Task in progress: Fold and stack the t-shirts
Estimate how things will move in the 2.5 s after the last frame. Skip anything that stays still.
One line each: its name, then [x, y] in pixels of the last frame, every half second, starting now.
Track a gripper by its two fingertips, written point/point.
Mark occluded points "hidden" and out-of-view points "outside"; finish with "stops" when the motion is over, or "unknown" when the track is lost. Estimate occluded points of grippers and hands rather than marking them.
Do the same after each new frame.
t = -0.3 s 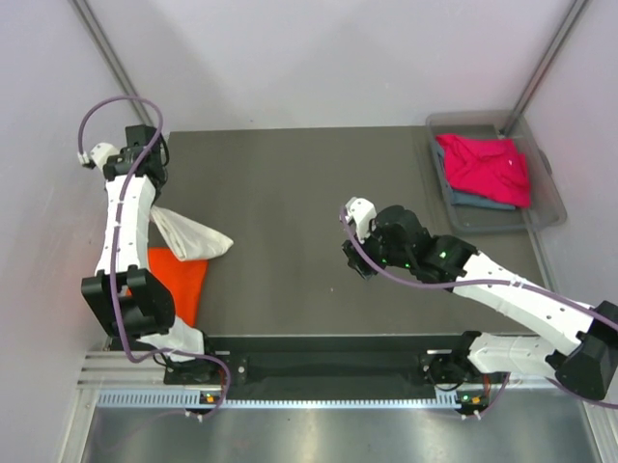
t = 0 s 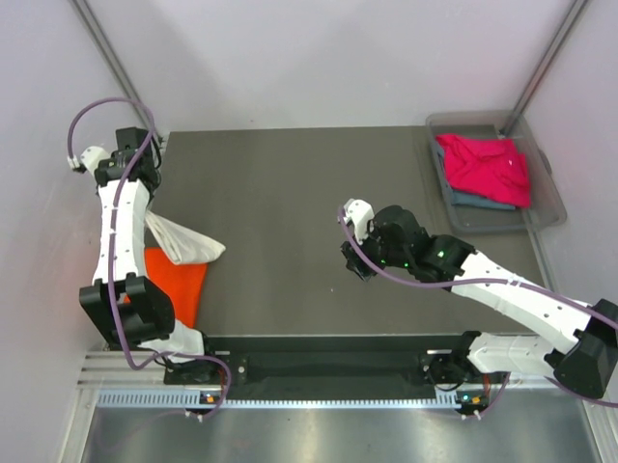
white t-shirt: [181, 241] [177, 247] [173, 253] [171, 263] [171, 276] [172, 288]
robot's left gripper: [131, 212]/[131, 212] [123, 223]/[123, 223] [117, 239]/[117, 239] [113, 262]/[113, 262] [116, 305]/[124, 289] [194, 255]/[212, 229]
robot's right gripper: [348, 263]/[360, 249] [347, 265]/[358, 251] [348, 268]/[359, 254] [349, 271]/[360, 257] [349, 275]/[360, 261] [349, 286]/[364, 272]

